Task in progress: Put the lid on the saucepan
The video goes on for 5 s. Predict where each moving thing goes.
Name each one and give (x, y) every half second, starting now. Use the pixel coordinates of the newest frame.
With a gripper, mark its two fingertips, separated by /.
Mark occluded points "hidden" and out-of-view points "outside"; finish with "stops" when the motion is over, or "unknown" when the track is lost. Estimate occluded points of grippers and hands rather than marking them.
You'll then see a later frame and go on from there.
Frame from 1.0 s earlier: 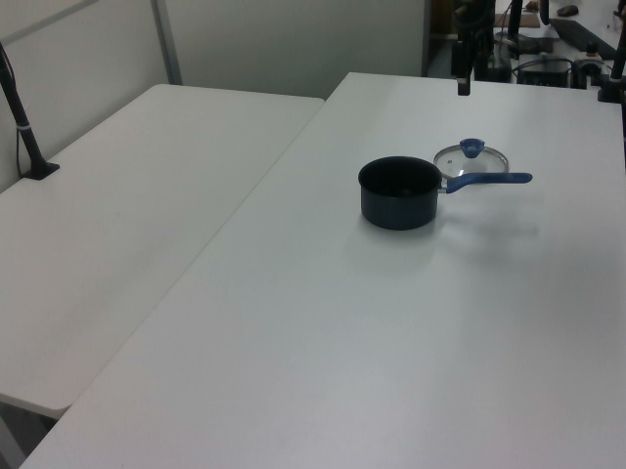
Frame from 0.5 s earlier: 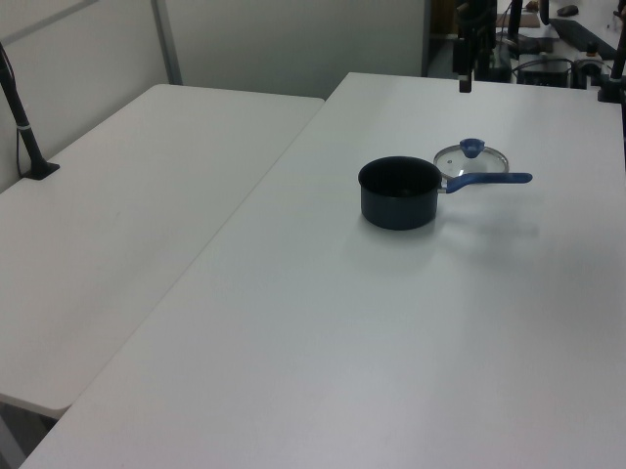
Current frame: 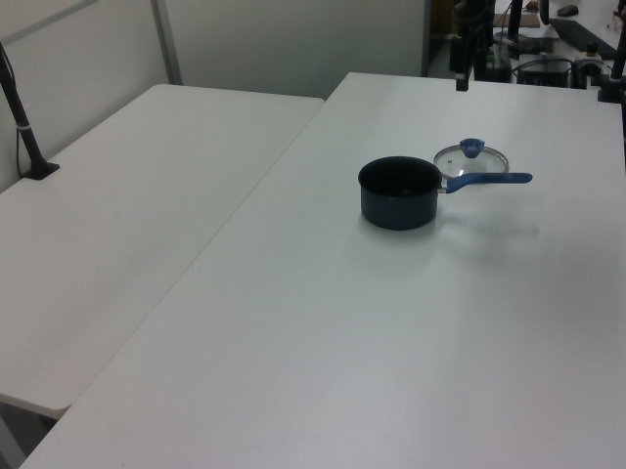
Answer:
glass lid with blue knob: (471, 161) (471, 161) (471, 161) (471, 161) (471, 161) (471, 161) (472, 162) (475, 161) (465, 138) (445, 138) (433, 144)
gripper: (480, 76)/(463, 92) (463, 92)/(445, 109) (487, 96)/(470, 112) (483, 122)/(472, 139) (477, 134)/(468, 151) (473, 137)/(465, 154) (473, 141)/(466, 157) (477, 145)/(474, 158) (473, 116)/(467, 129) (448, 118)/(439, 130) (440, 124)/(428, 136)

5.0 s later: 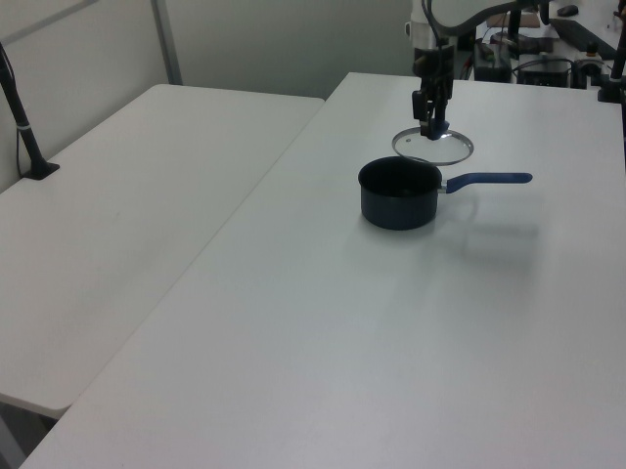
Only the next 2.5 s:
glass lid with blue knob: (432, 145) (414, 156) (407, 165) (405, 172) (402, 174) (400, 175)
gripper: (439, 125)/(427, 136) (420, 135)/(408, 147) (413, 144)/(401, 158) (410, 151)/(399, 165) (406, 152)/(394, 166) (403, 153)/(391, 168)

